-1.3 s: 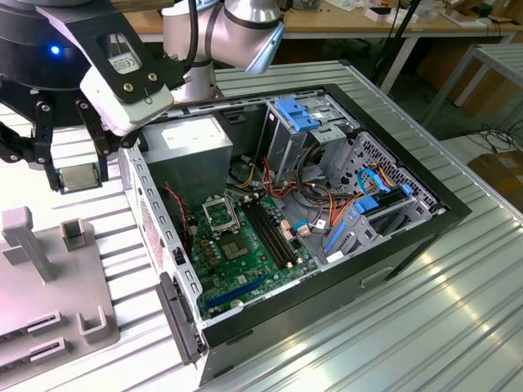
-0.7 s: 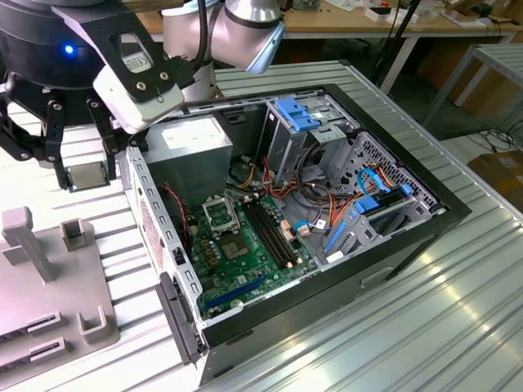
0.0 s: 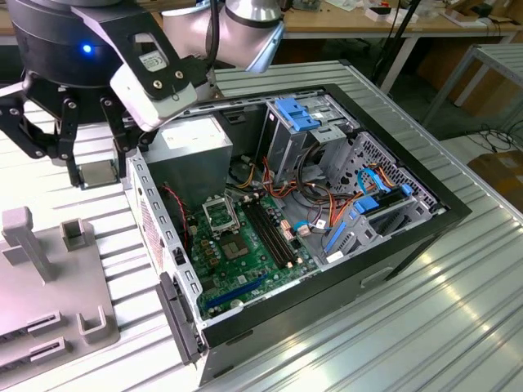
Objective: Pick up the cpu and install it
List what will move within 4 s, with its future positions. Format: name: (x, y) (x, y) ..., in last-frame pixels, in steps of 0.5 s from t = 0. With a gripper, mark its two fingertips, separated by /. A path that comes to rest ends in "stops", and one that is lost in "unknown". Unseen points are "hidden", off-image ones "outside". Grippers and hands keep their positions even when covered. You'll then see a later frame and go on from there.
square silver CPU chip: (98, 173) (105, 172) (110, 171) (117, 170) (126, 168) (135, 166) (143, 165) (150, 163) (154, 163)
gripper: (118, 171)/(78, 177) (125, 170)/(86, 176) (129, 169)/(91, 175) (134, 168)/(96, 174) (143, 166)/(106, 172) (153, 164)/(117, 170) (161, 163)/(126, 168) (168, 161)/(134, 167) (176, 160)/(142, 165)

